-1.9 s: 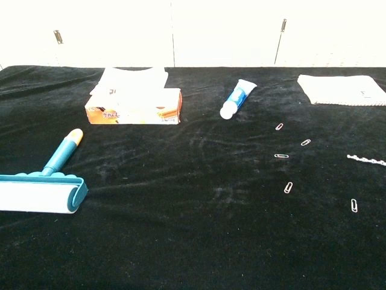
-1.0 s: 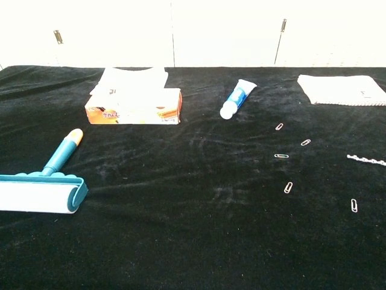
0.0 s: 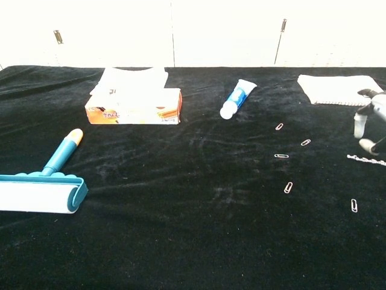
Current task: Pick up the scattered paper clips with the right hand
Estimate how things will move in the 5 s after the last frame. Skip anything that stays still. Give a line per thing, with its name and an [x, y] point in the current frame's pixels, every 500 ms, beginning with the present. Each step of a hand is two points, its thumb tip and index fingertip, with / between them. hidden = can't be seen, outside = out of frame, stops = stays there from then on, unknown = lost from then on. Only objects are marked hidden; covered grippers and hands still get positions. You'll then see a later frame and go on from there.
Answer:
silver magnetic rod: [368, 160] [368, 160] [368, 160] [368, 160] [368, 160] [369, 161] [371, 158] [366, 145] [347, 128] [316, 123] [303, 129]
right robot hand: [361, 142]/[358, 136] [365, 158]/[361, 151] [355, 158]/[350, 151] [352, 161]/[346, 153] [353, 161]/[349, 154] [354, 162]/[351, 156] [357, 159]/[354, 153] [351, 144]/[348, 138] [335, 125]/[333, 119] [304, 119]/[302, 113] [292, 124]/[290, 119]

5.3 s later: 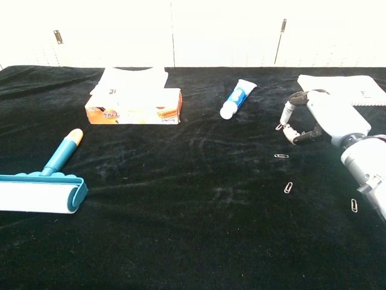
silver magnetic rod: [296, 133] [292, 123] [275, 118] [277, 122] [286, 137] [283, 147] [273, 144] [285, 143] [285, 168] [288, 171] [313, 155]
paper clip: [279, 127] [279, 127] [277, 127] [274, 127] hidden [284, 149] [274, 146] hidden [283, 166] [286, 168] [313, 152]
paper clip: [282, 156] [282, 156] [282, 156] [282, 156] [281, 156] [277, 155] [267, 151] [274, 148] [275, 173] [277, 175] [302, 158]
paper clip: [288, 187] [288, 187] [288, 187] [288, 187] [288, 187] [288, 187] [288, 187] [288, 187] [288, 187] [289, 180] [311, 162]
right robot hand: [285, 129]/[283, 123] [281, 120]/[280, 114] [265, 114]/[264, 109] [267, 117]/[265, 112] [276, 132]/[274, 126] [273, 143]/[270, 137] [264, 140]/[261, 133] [274, 136]/[271, 129] [276, 164]/[272, 156] [280, 166]/[276, 158] [305, 150]/[300, 141]

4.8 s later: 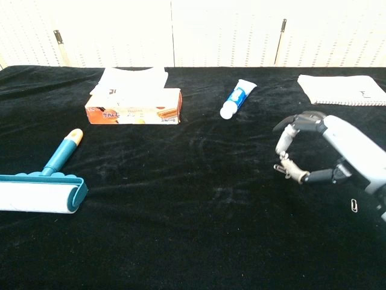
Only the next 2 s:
silver magnetic rod: [292, 166] [345, 137] hidden hidden [384, 169]
paper clip: [290, 163] [347, 136] hidden hidden hidden
paper clip: [280, 169] [334, 142] hidden hidden hidden
paper clip: [289, 173] [343, 146] hidden hidden hidden
right robot hand: [284, 161]/[280, 152] [336, 134]/[331, 125] outside outside outside

